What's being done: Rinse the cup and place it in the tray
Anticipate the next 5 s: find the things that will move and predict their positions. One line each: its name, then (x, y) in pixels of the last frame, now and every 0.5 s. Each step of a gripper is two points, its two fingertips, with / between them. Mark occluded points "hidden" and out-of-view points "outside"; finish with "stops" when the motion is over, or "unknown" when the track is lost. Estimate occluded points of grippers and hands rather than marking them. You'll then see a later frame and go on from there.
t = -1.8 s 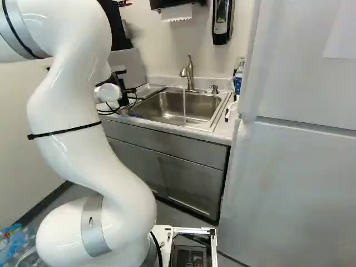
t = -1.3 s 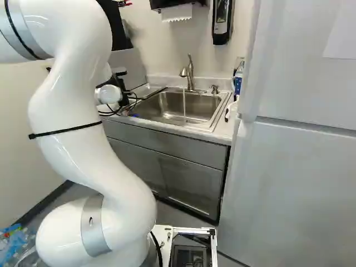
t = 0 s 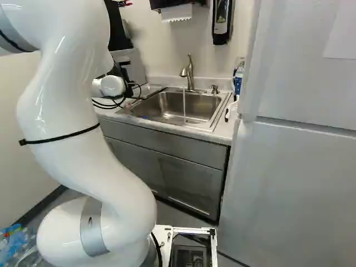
black cup: (127, 87) (134, 87) (141, 86) (149, 85) (157, 87) (165, 91) (174, 95) (182, 97) (185, 97) stops
black gripper: (123, 82)/(134, 83) (130, 81)/(141, 82) (137, 80)/(149, 81) (144, 80)/(156, 81) (152, 82)/(165, 83) (161, 86)/(172, 87) (169, 91)/(180, 92) (176, 92)/(188, 94) (180, 93)/(191, 94) stops

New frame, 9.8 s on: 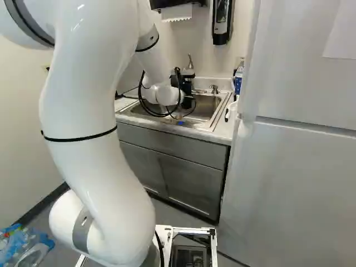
black cup: (186, 97) (182, 97) (179, 97) (171, 96) (163, 95) (156, 91) (149, 89) (146, 88) stops
black gripper: (181, 92)/(192, 93) (177, 93)/(189, 94) (173, 93)/(185, 95) (166, 92)/(178, 93) (158, 91)/(170, 92) (151, 87)/(163, 88) (145, 84)/(156, 85) (142, 83)/(154, 84) (143, 83)/(154, 86) (144, 83)/(154, 89) (146, 83)/(153, 91)

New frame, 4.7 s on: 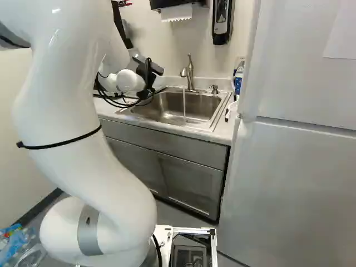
black gripper: (145, 83)/(154, 90) (146, 82)/(152, 92) (148, 82)/(151, 93) stops

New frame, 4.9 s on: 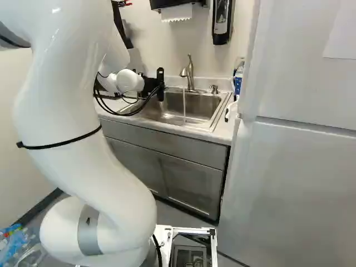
black cup: (146, 87) (146, 87) (146, 88) (146, 88) (146, 88) (146, 88) (146, 88) (146, 87) (146, 84) (145, 81) (144, 79)
black gripper: (151, 83)/(149, 94) (149, 83)/(150, 93) (148, 82)/(152, 92) (146, 83)/(153, 91) (144, 83)/(154, 90) (143, 83)/(154, 87) (142, 83)/(154, 85) (142, 83)/(154, 83) (142, 80)/(154, 81) (141, 77)/(153, 78) (139, 76)/(151, 77)

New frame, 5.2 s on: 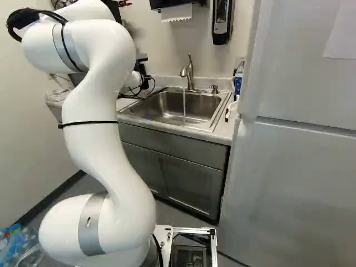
black gripper: (139, 76)/(151, 77) (139, 78)/(151, 80) (140, 81)/(152, 82) (140, 82)/(152, 83) (136, 82)/(155, 83) (136, 81)/(157, 83) (136, 77)/(156, 78) (135, 72)/(156, 73) (134, 67)/(154, 68) (133, 62)/(154, 63) (132, 57)/(153, 58)

